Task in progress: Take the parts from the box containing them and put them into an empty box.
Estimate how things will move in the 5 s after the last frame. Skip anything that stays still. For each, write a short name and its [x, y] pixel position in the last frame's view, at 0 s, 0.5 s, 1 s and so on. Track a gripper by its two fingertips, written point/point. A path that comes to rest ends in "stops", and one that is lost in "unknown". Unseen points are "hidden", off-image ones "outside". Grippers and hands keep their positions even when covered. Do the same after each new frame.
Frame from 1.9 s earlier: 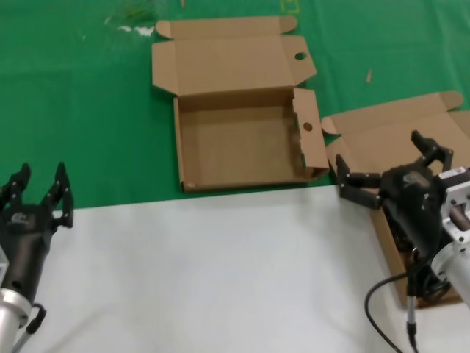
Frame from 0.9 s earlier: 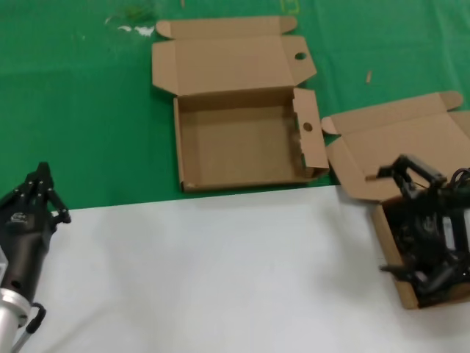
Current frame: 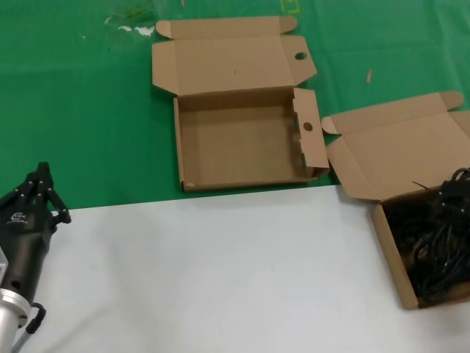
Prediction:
bundled black power cord: [445, 224] [446, 222] [448, 220] [449, 217] [416, 196] [324, 157] [239, 124] [236, 129] [235, 137] stops
robot's right gripper: outside/[437, 221] outside/[434, 214] outside/[442, 220] [454, 230]/[444, 222] [426, 204]/[419, 196] [306, 139]/[301, 130] [232, 130]/[229, 121] [234, 135]/[231, 127] [233, 142]/[228, 125] [210, 150]/[203, 104] [208, 161]/[201, 93]

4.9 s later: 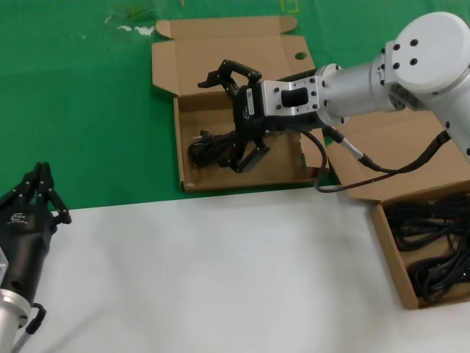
robot's left gripper: [39, 164]/[45, 164] [30, 165]/[53, 165] [17, 168]/[64, 167] [1, 174]/[76, 173] outside/[79, 175] stops
robot's right gripper: [209, 158]/[201, 96] [192, 163]/[199, 87] [190, 154]/[220, 82] [216, 144]/[268, 87] [269, 142]/[334, 105] [336, 152]/[409, 136] [343, 154]/[417, 140] stops

